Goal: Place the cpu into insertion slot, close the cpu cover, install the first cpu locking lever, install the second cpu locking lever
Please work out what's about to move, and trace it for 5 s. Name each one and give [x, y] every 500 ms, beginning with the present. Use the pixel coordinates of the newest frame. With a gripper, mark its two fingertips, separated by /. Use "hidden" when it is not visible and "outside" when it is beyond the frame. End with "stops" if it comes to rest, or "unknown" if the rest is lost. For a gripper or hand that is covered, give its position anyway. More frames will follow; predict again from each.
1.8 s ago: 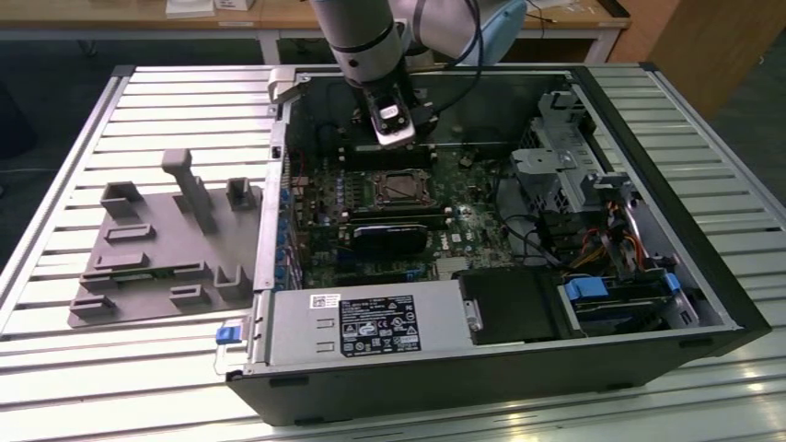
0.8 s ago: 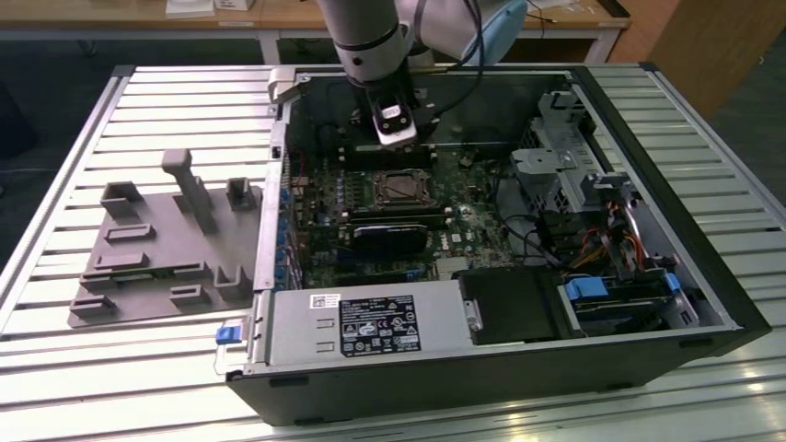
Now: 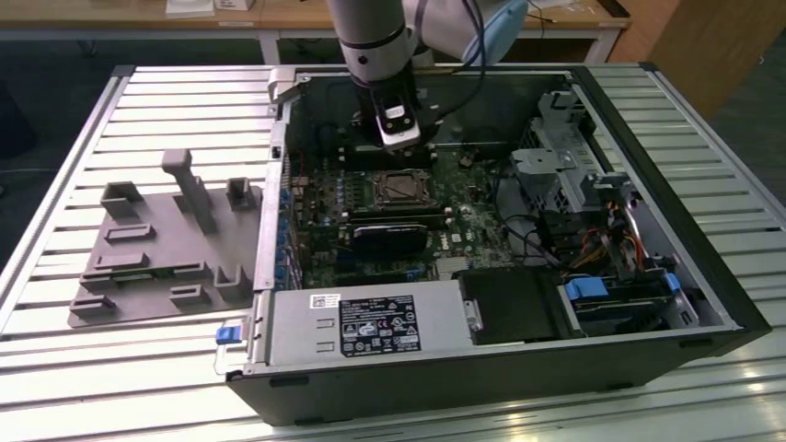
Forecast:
gripper: [404, 170]/[404, 170] [404, 173]/[404, 173] [404, 178]/[404, 178] [404, 182]/[404, 182] [404, 187]/[403, 187] stops

